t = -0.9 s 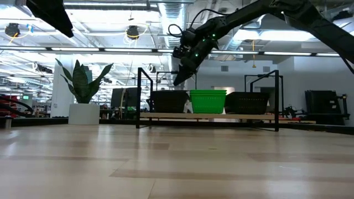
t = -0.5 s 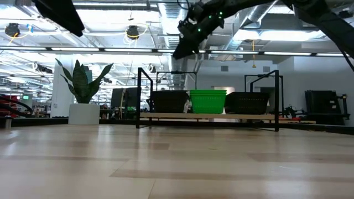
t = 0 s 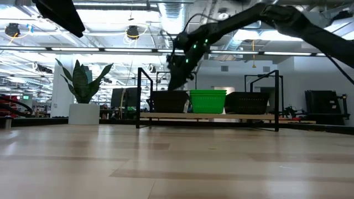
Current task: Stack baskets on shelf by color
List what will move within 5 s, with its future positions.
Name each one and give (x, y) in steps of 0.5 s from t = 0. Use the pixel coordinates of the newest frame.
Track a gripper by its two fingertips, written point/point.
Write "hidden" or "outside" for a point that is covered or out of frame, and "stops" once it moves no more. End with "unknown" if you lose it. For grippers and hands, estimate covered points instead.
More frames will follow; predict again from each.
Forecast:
robot's left gripper: (83, 38)/(84, 33) (84, 37)/(86, 32) (90, 33)/(89, 31) outside (114, 44)/(112, 33) (110, 71)/(108, 59) (105, 52)/(102, 39) (99, 61)/(95, 49) (99, 59)/(93, 46) stops
robot's right gripper: (167, 87)/(170, 88) (170, 81)/(172, 81) (207, 11)/(207, 14) outside (260, 35)/(258, 42) (264, 46)/(261, 53) (266, 57)/(264, 65) (264, 60)/(263, 67) (268, 56)/(264, 62) (276, 41)/(272, 48) (274, 52)/(271, 58)

